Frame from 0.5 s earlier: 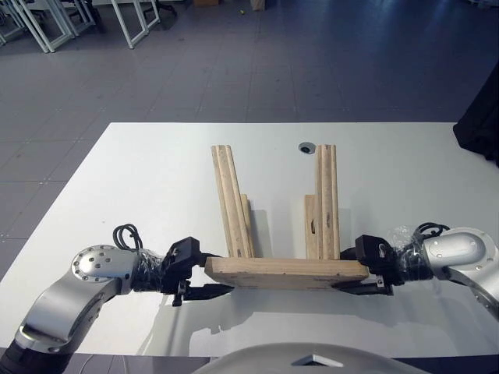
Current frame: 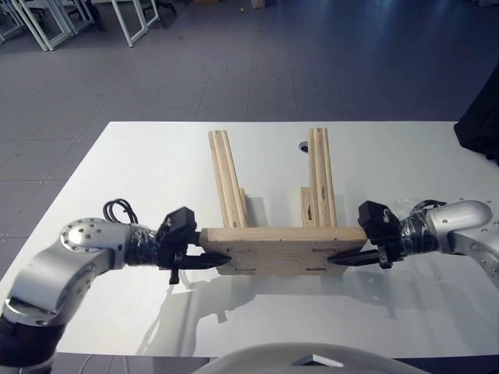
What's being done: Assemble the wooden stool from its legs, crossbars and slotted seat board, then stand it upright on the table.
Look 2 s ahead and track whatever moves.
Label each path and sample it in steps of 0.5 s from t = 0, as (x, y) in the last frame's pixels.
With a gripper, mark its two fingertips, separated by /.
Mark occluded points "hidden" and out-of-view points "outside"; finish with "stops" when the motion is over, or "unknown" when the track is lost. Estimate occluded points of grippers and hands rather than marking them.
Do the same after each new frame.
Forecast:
wooden stool: (281, 220) (279, 178) (286, 172) (293, 165) (299, 159)
left gripper: (232, 259)/(227, 241) (212, 184)/(209, 189) (188, 159)/(205, 165) (163, 135)/(201, 142) (139, 110)/(197, 119)
right gripper: (327, 259)/(331, 241) (341, 160)/(341, 167) (352, 142)/(351, 156) (363, 124)/(362, 144) (373, 107)/(373, 133)

